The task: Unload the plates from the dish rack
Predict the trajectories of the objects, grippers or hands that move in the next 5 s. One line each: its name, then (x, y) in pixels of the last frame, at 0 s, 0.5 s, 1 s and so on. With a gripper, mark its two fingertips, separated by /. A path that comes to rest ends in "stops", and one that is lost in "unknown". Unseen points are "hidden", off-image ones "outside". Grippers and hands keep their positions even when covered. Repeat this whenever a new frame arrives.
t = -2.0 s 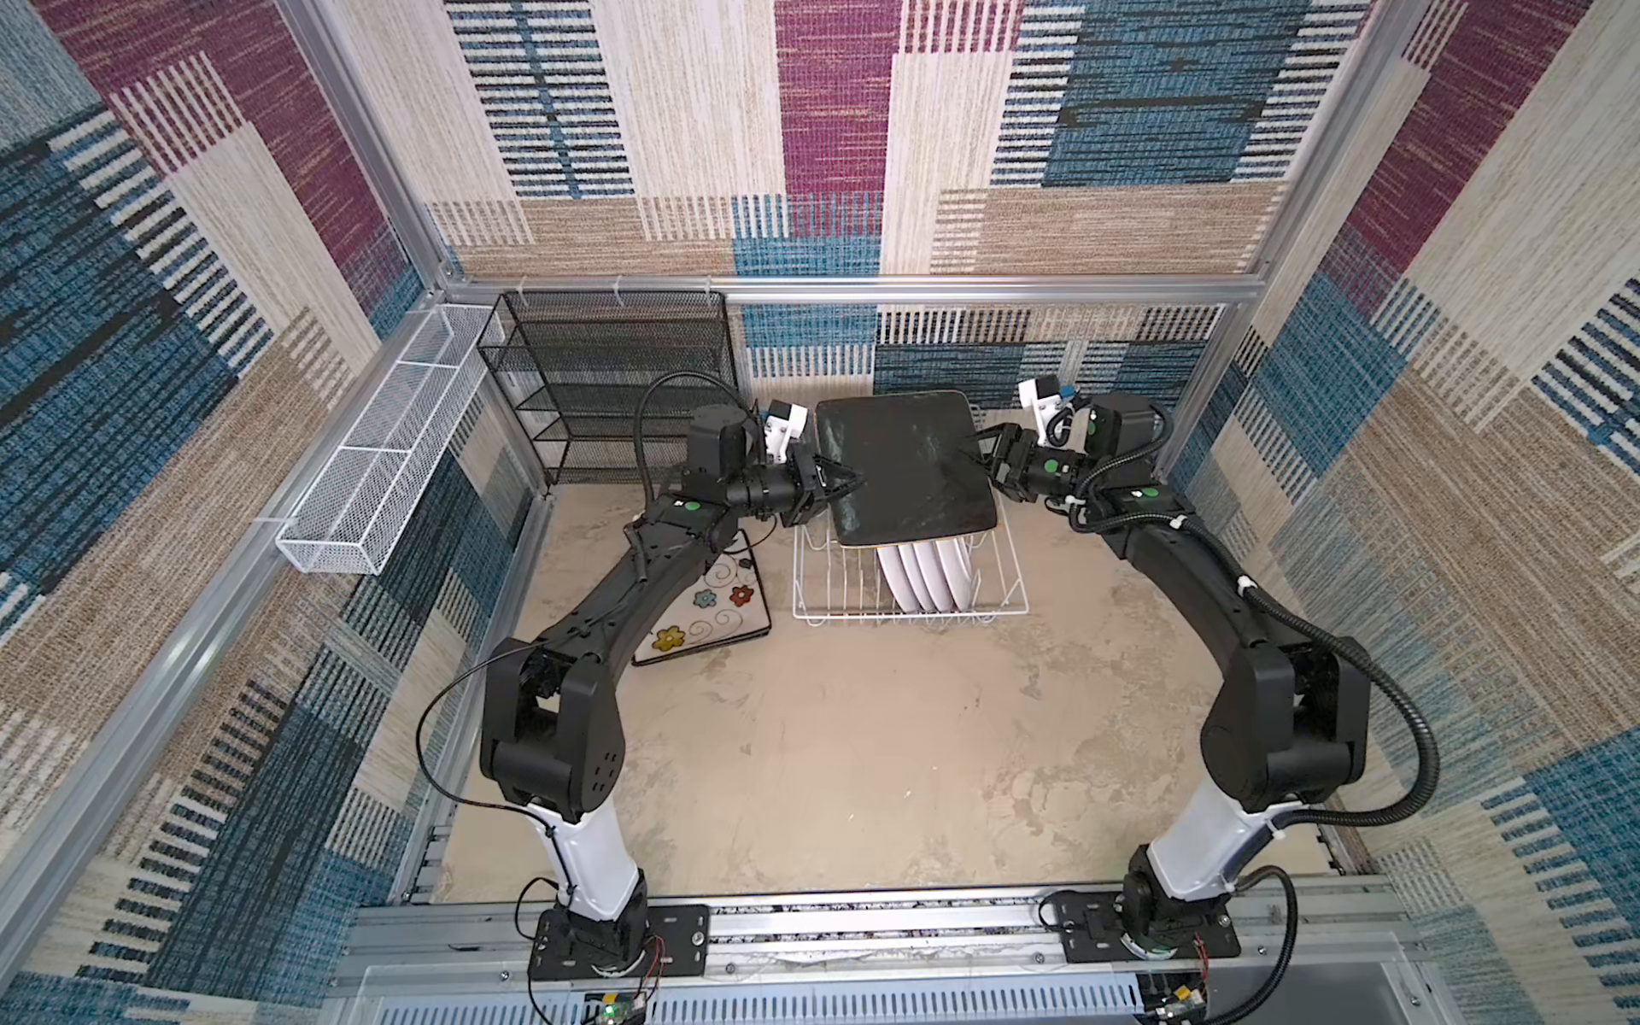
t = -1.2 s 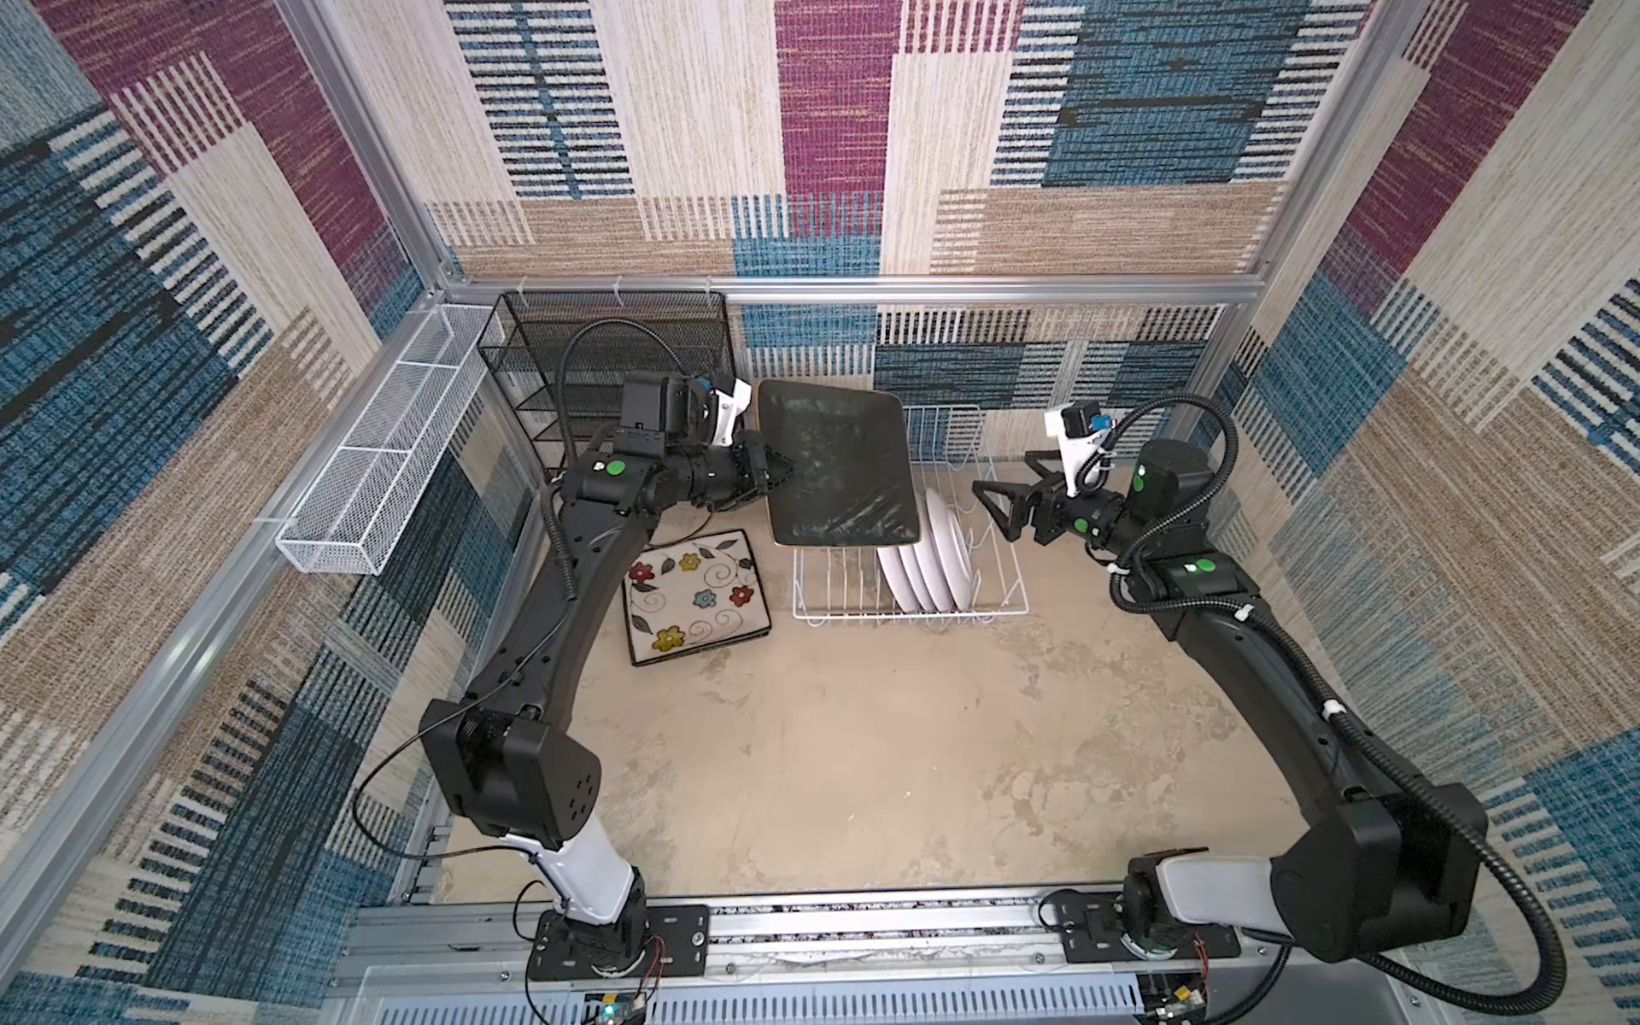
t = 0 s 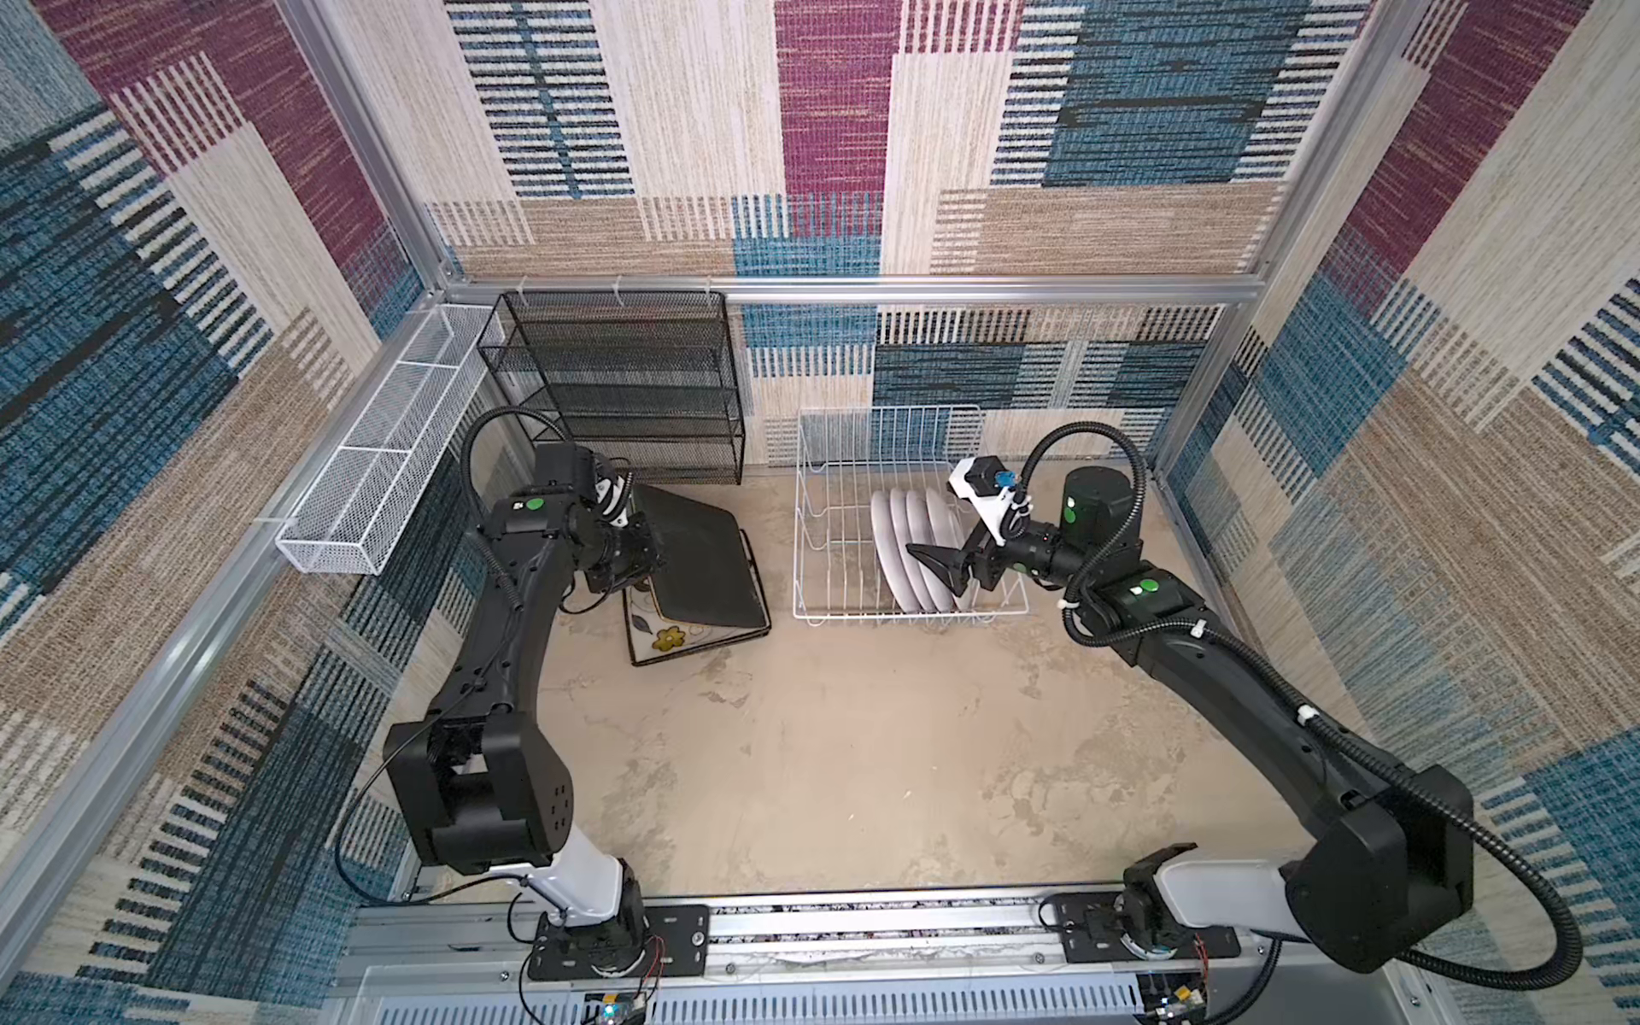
black square plate: (694, 556) (694, 569) (694, 571) (694, 573) (689, 578) (685, 583) (686, 590) stops
robot's left gripper: (662, 563)/(668, 560) (665, 577)/(669, 574) (665, 583)/(669, 579) (660, 579)/(664, 575) (660, 585)/(663, 582) (649, 600)/(656, 594) (637, 614)/(653, 599) (633, 613)/(656, 590) (615, 613)/(645, 586) (634, 598)/(667, 576) (680, 537)/(725, 526)
robot's right gripper: (908, 546)/(947, 488) (909, 549)/(947, 492) (910, 547)/(949, 491) (909, 546)/(949, 490) (908, 546)/(948, 490) (909, 546)/(950, 490) (905, 548)/(945, 493) (907, 544)/(948, 488) (906, 543)/(948, 487) (921, 534)/(972, 485) (935, 521)/(994, 481)

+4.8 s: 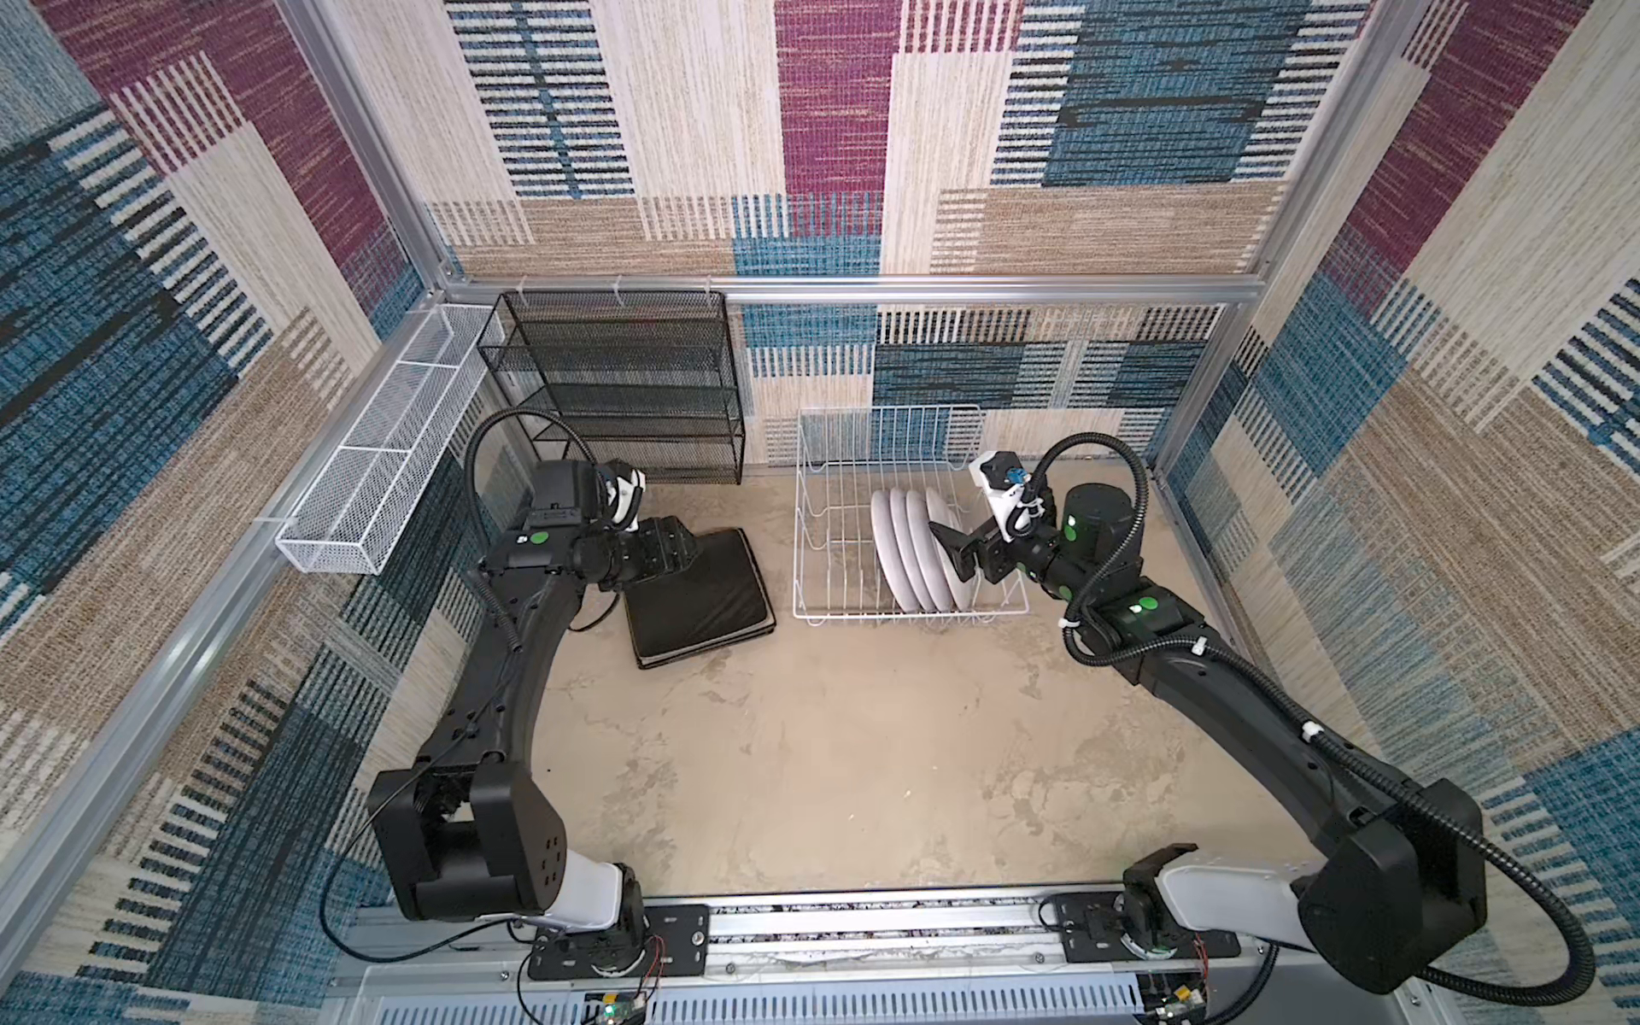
robot's left gripper: (658, 561)/(699, 546) (731, 522)/(790, 511) (827, 542)/(877, 529) (857, 537)/(886, 529) (882, 542)/(900, 535) (896, 548)/(907, 544) (905, 548)/(911, 545) (905, 545)/(911, 543) (904, 538)/(909, 535) (898, 527)/(904, 524) (882, 518)/(888, 515)

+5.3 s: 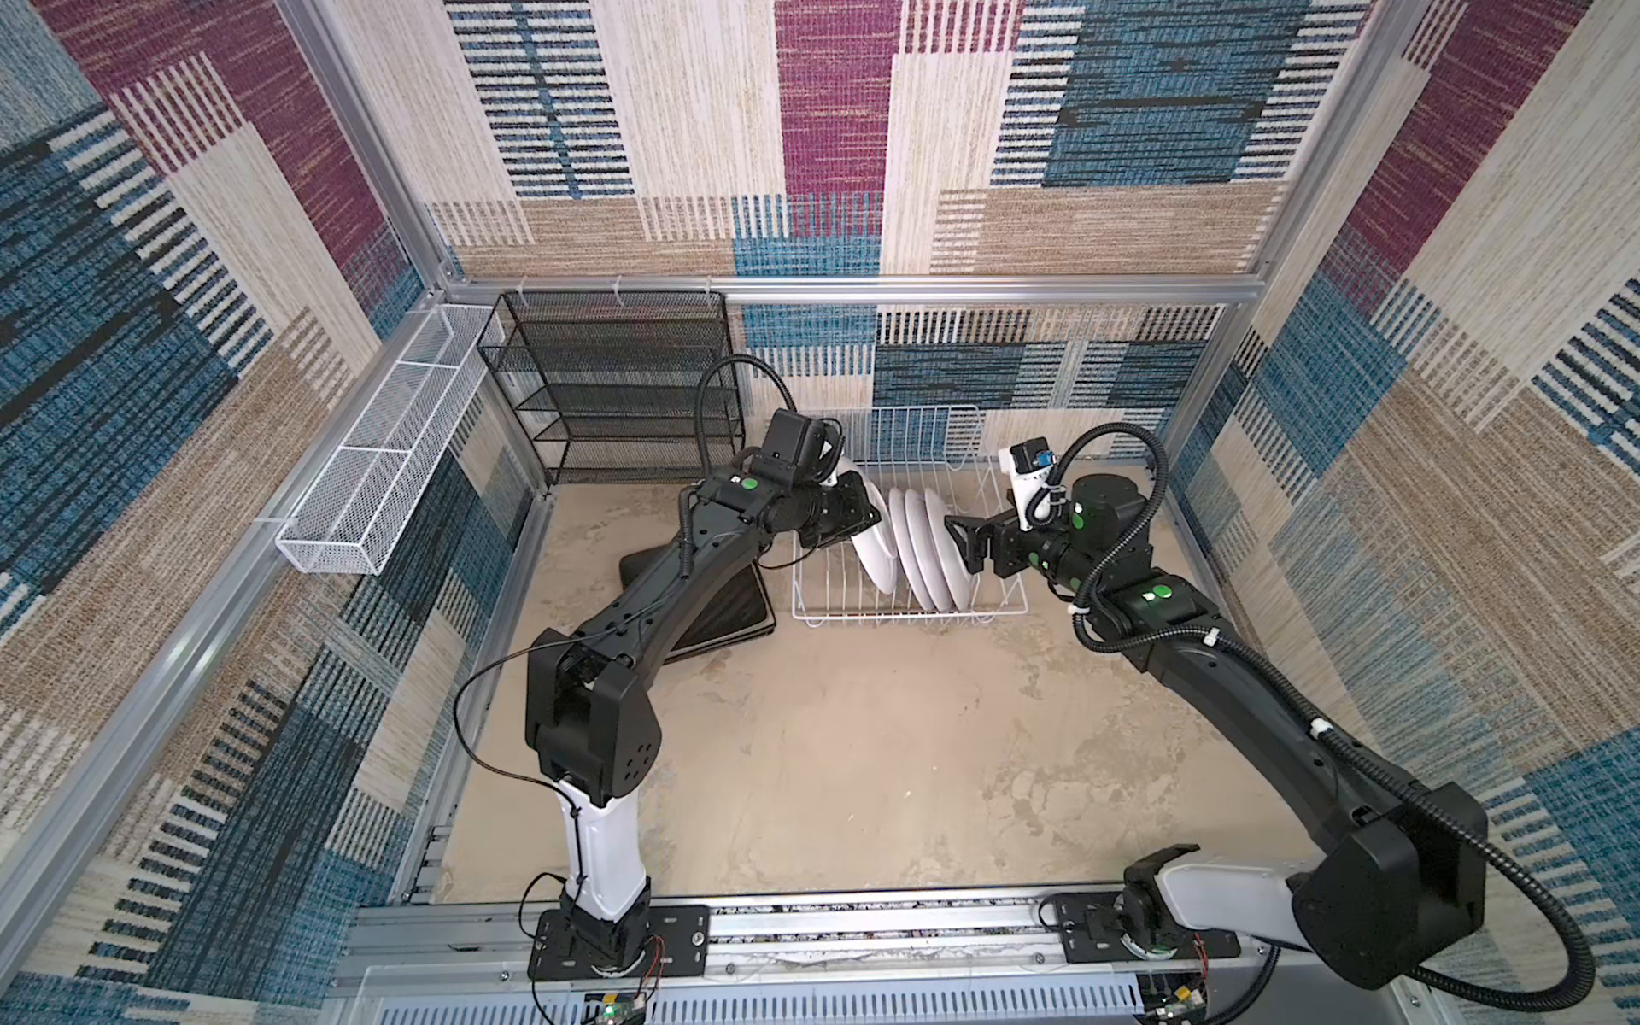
white plate with red characters: (869, 528) (848, 505) (827, 481) (839, 487) (859, 500) (865, 510) (879, 512) (884, 512) (883, 511) (886, 497) (903, 455)
robot's left gripper: (873, 519)/(879, 516) (864, 500)/(870, 498) (835, 493)/(842, 495) (801, 513)/(808, 517) (842, 534)/(846, 541) (861, 540)/(863, 547) (871, 543)/(872, 551) (873, 542)/(874, 549) (873, 543)/(873, 550) (866, 505)/(879, 558) (834, 489)/(881, 551)
robot's right gripper: (947, 519)/(1007, 495) (941, 505)/(1000, 483) (944, 461)/(997, 451) (933, 442)/(965, 452) (918, 445)/(942, 461) (910, 467)/(930, 482) (911, 487)/(923, 496) (911, 491)/(921, 500) (913, 505)/(916, 508) (916, 490)/(919, 493) (936, 443)/(939, 447)

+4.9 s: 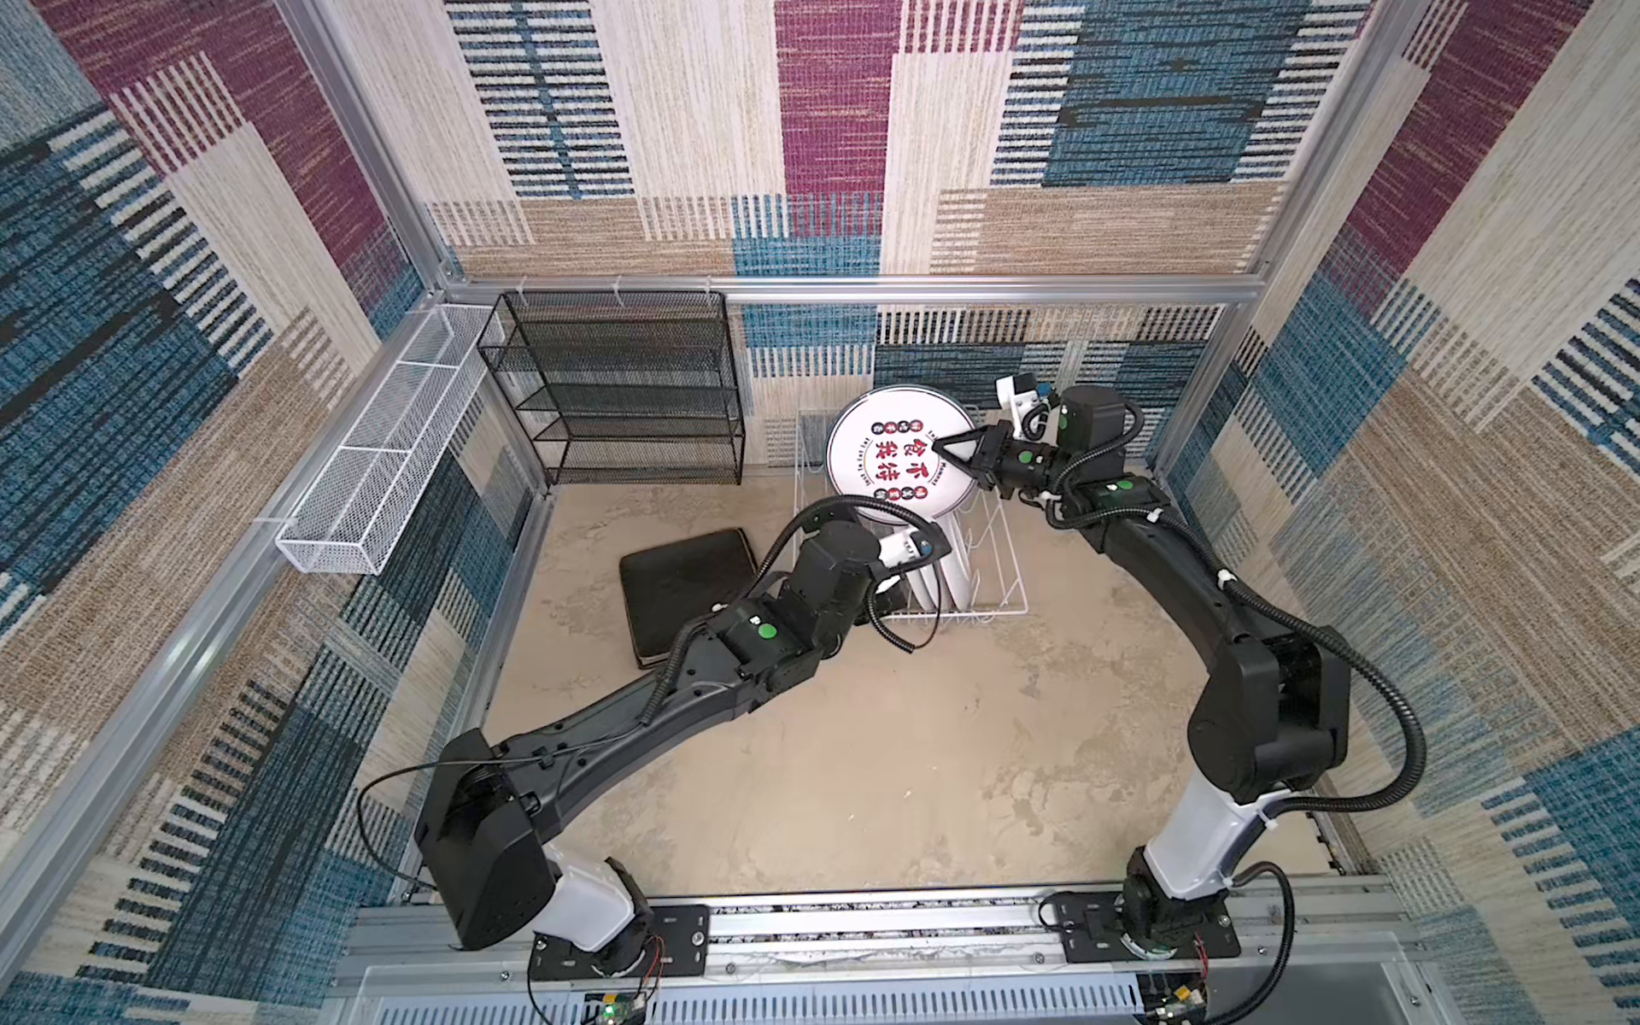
white plate with red characters: (902, 454) (907, 459) (906, 467) (900, 470) (890, 477) (883, 481) (875, 482) (837, 537) (808, 627) (804, 703) (811, 733)
robot's left gripper: (849, 500)/(886, 564) (733, 470)/(801, 482) (787, 503)/(822, 476) (824, 493)/(843, 466) (844, 492)/(854, 476) (852, 486)/(853, 483) (842, 483)/(844, 479) (797, 524)/(800, 521) (764, 642)/(768, 638) (758, 722)/(762, 718) (776, 736)/(781, 732)
robot's right gripper: (934, 445)/(937, 449) (940, 449)/(943, 452) (940, 453)/(942, 456) (934, 458)/(936, 460) (917, 464)/(919, 467) (911, 468)/(913, 471) (920, 445)/(942, 459) (952, 489)/(1000, 460) (943, 577)/(982, 511) (938, 630)/(965, 555) (928, 655)/(941, 579)

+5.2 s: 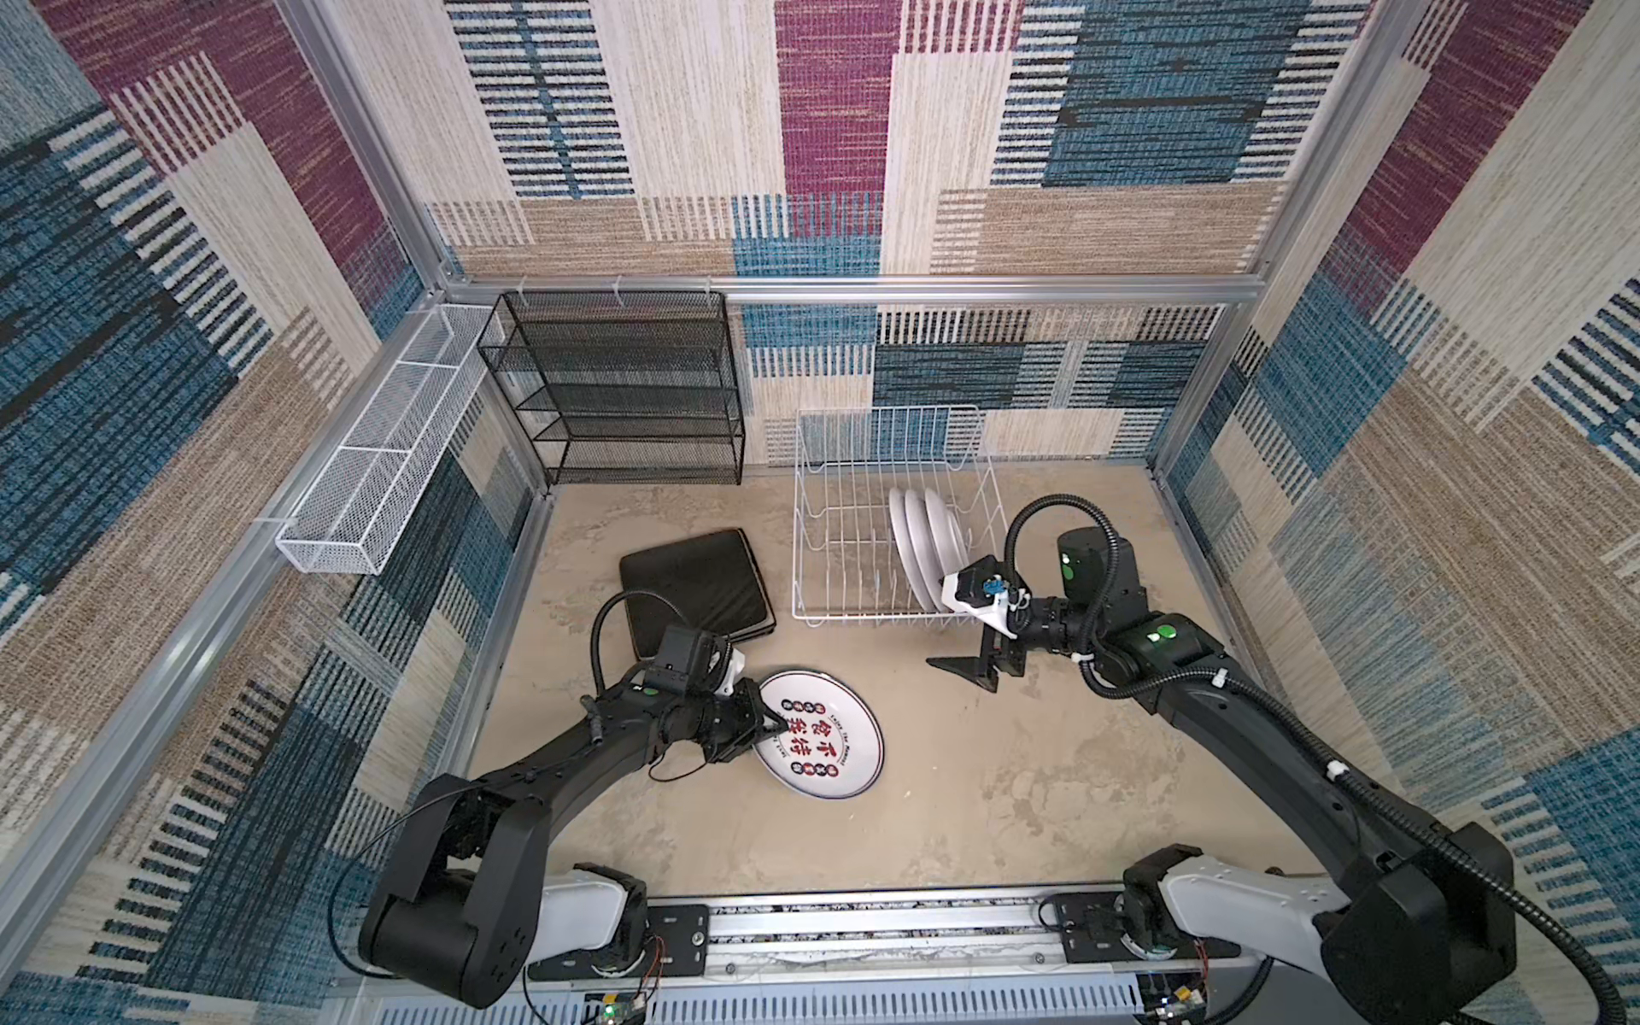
robot's left gripper: (781, 731)/(786, 727) (788, 724)/(795, 718) (764, 736)/(801, 710) (725, 748)/(779, 715) (712, 632)/(770, 609) (786, 563)/(841, 546) (848, 551)/(889, 536) (873, 543)/(899, 532) (891, 539)/(910, 531) (908, 544)/(920, 538) (922, 541)/(926, 539)
robot's right gripper: (928, 660)/(940, 585) (925, 660)/(938, 587) (925, 657)/(938, 585) (925, 652)/(939, 580) (926, 629)/(950, 561) (952, 597)/(993, 541) (967, 584)/(1014, 537) (970, 582)/(1020, 536) stops

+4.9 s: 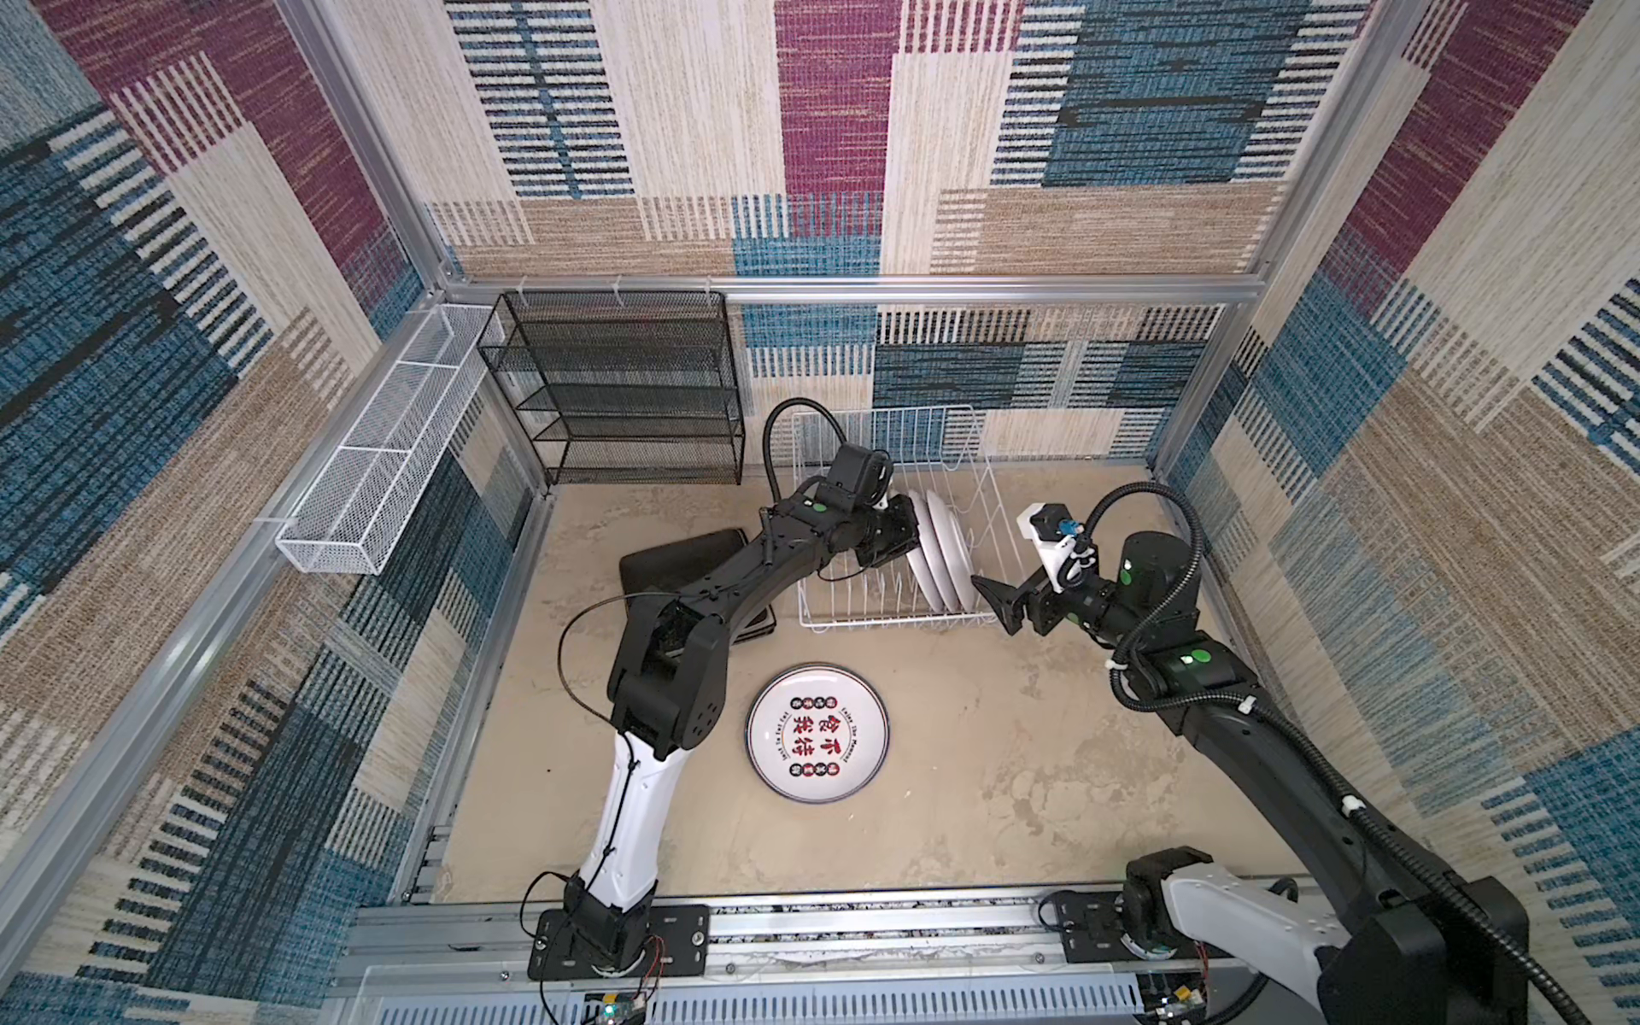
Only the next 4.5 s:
white plate with orange sunburst: (917, 551) (916, 547) (911, 537) (902, 526) (885, 518) (855, 501) (833, 476) (844, 491) (864, 495) (881, 492)
robot's left gripper: (922, 539)/(925, 538) (921, 538)/(925, 536) (913, 522)/(918, 519) (903, 510)/(907, 507) (885, 504)/(889, 501) (854, 488)/(858, 485) (840, 494)/(846, 496) (835, 526)/(839, 531) (868, 534)/(869, 539) (878, 533)/(879, 538)
robot's right gripper: (973, 578)/(1025, 533) (975, 573)/(1027, 529) (971, 569)/(1023, 525) (967, 566)/(1018, 522) (966, 566)/(1016, 521) (968, 543)/(1021, 503) (966, 455)/(1020, 440) (938, 451)/(973, 452) (931, 459)/(955, 467) (916, 483)/(930, 488)

